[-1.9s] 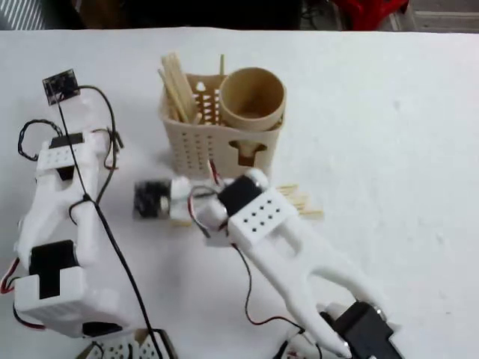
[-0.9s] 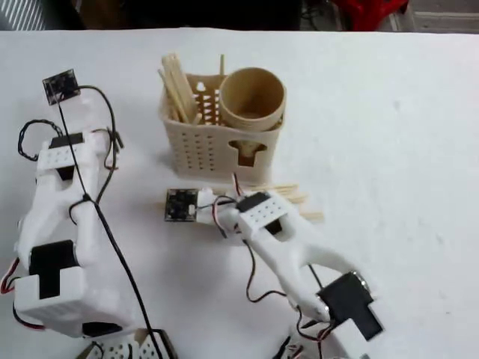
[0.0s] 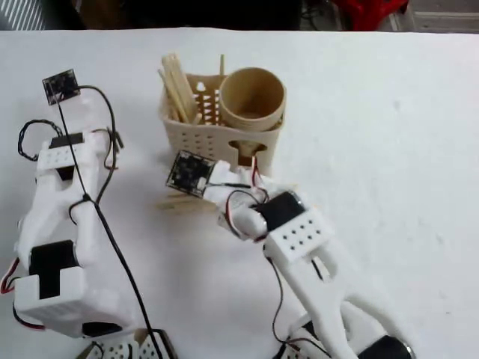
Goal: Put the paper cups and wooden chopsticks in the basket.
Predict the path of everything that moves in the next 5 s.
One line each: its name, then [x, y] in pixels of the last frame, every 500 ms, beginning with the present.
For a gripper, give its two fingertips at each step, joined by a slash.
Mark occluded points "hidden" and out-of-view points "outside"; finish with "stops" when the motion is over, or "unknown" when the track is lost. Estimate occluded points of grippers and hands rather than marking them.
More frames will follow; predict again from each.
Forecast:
wooden chopstick: [256, 226] [256, 226] [260, 228] [263, 230] [269, 234] [269, 234] [269, 234] [269, 240] [266, 264] stops
wooden chopstick: [241, 223] [241, 223] [239, 228] [238, 233] stops
right gripper: [238, 209]/[241, 202] [231, 219]/[236, 206] [239, 216]/[244, 205] [247, 213]/[251, 204] [258, 218]/[266, 206] [270, 235]/[275, 223] [261, 225]/[266, 214] [257, 225]/[263, 214] [275, 257]/[278, 242] [282, 271]/[280, 255] [275, 277]/[269, 261]

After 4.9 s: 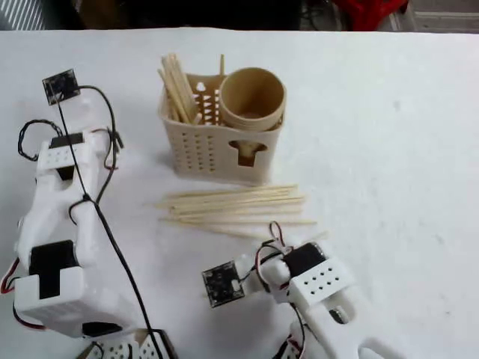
wooden chopstick: [266, 264] [266, 264] [253, 249] [211, 104] [185, 57] [192, 75] [190, 89] [185, 97] stops
right gripper: [276, 279]/[270, 262] [269, 267]/[266, 260] [254, 252]/[254, 246] [207, 106]/[214, 102] [176, 41]/[185, 39] [188, 78]/[198, 74] [208, 154]/[216, 145] [224, 219]/[231, 205] [228, 219]/[235, 205] [233, 219]/[238, 205] [236, 222]/[241, 208]

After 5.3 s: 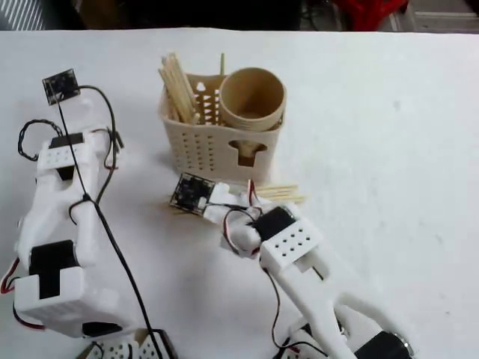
right gripper: [237, 227]/[242, 213] [247, 245]/[255, 232] [254, 253]/[261, 242] [260, 264]/[268, 253] [268, 271]/[275, 260] [268, 271]/[275, 260] [268, 271]/[275, 260] [268, 271]/[275, 260] [268, 271]/[275, 260] [268, 271]/[275, 260] [266, 264]/[274, 252]

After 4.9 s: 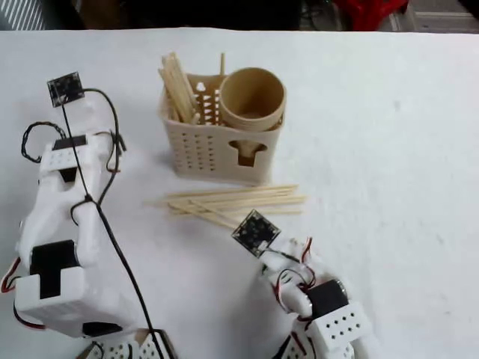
wooden chopstick: [236, 212] [236, 212] [236, 212] [236, 211] [239, 202] [229, 199] [188, 130] [146, 48] [165, 56] [182, 90] [187, 97]
wooden chopstick: [249, 227] [249, 227] [249, 227] [249, 227] [241, 220] stops
right gripper: [266, 270]/[275, 259] [263, 241]/[273, 227] [234, 221]/[242, 206] [233, 218]/[239, 206] [240, 206]/[244, 200] [220, 199]/[225, 193] [175, 123]/[182, 118] [129, 27]/[138, 23] [154, 42]/[163, 37] [174, 76]/[186, 70] [198, 127]/[210, 118]

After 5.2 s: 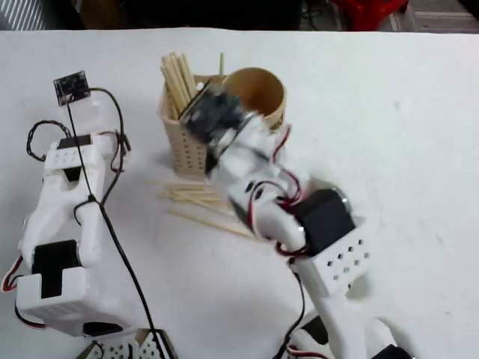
wooden chopstick: [232, 230] [232, 230] [232, 230] [232, 228] [228, 200] [197, 112] [170, 58] [173, 65] [190, 93] [194, 103] [198, 95]
right gripper: [209, 149]/[220, 139] [217, 233]/[222, 217] [217, 231]/[220, 220] [218, 227]/[221, 220] [218, 199]/[223, 193] [184, 101]/[192, 96] [153, 36]/[163, 31] [160, 49]/[169, 44] [187, 96]/[198, 90] [194, 129]/[207, 120] [208, 178]/[218, 166]

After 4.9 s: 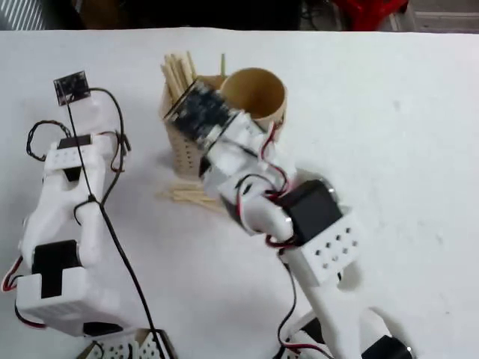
wooden chopstick: [241, 220] [241, 220] [240, 216] [239, 209] [231, 199] [197, 148] [148, 58] [138, 48] [153, 63] [175, 80] [178, 102]
right gripper: [203, 162]/[215, 151] [228, 243]/[231, 225] [231, 222]/[235, 209] [234, 212]/[238, 204] [228, 202]/[232, 196] [196, 153]/[202, 148] [142, 60]/[150, 54] [124, 42]/[133, 37] [145, 64]/[157, 57] [181, 95]/[196, 85] [213, 142]/[227, 132]

